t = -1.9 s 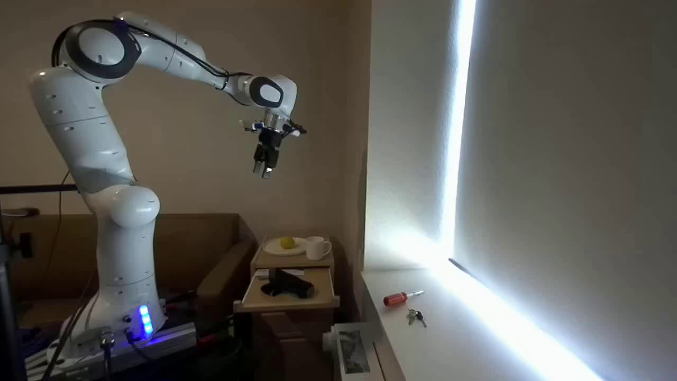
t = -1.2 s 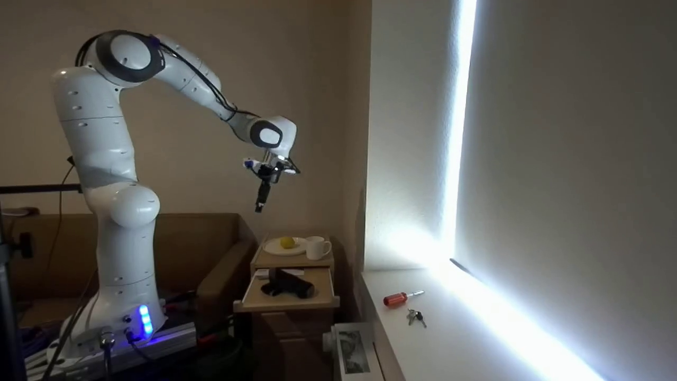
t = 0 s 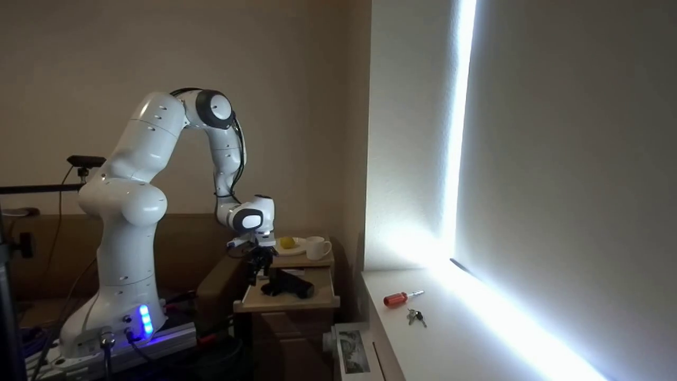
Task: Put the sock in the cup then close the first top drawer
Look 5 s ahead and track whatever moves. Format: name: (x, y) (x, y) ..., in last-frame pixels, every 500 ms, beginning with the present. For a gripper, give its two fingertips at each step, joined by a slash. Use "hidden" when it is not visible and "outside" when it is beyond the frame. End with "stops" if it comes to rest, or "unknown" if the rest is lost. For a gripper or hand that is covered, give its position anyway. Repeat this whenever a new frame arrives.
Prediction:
black sock: (287, 284) (293, 286) (293, 286) (293, 286) (293, 286) (290, 286) (281, 255) (282, 210) (291, 212) (301, 216) (311, 224)
gripper: (255, 285)/(266, 276) (264, 285)/(276, 275) (262, 274)/(271, 263) (272, 277)/(282, 266) (275, 276)/(282, 269) (275, 277)/(276, 276) (275, 245)/(276, 244) (276, 197)/(276, 196) (281, 198)/(282, 197) (295, 197)/(296, 196) (306, 206)/(307, 205)

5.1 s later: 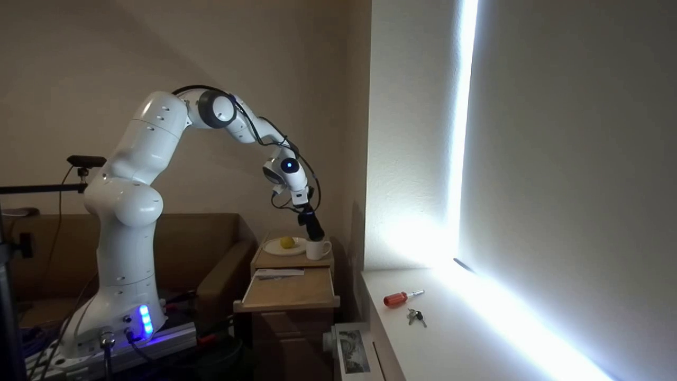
black sock: (312, 225) (312, 232) (313, 239) (312, 239) (312, 238) (312, 238) (312, 238) (312, 238) hidden hidden hidden
gripper: (307, 207)/(308, 206) (312, 218)/(312, 217) (312, 231)/(316, 227) (303, 237)/(312, 227) (295, 227)/(305, 220) (273, 255)/(286, 255) (255, 283)/(269, 285) (261, 289)/(279, 292) (271, 307)/(292, 312) (276, 308)/(297, 312) (285, 302)/(306, 302)

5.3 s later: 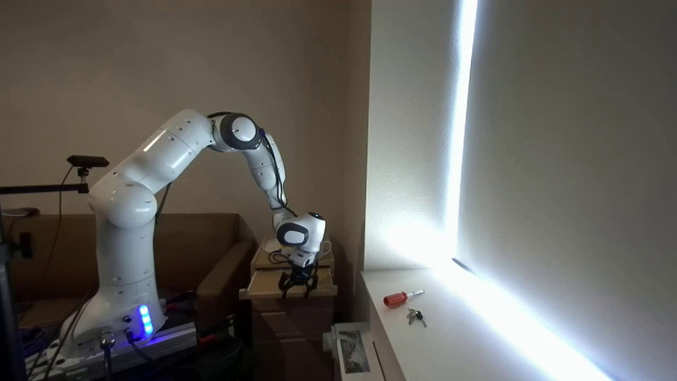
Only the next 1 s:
gripper: (285, 299)/(305, 299) (288, 295)/(306, 292) (284, 285)/(301, 281)

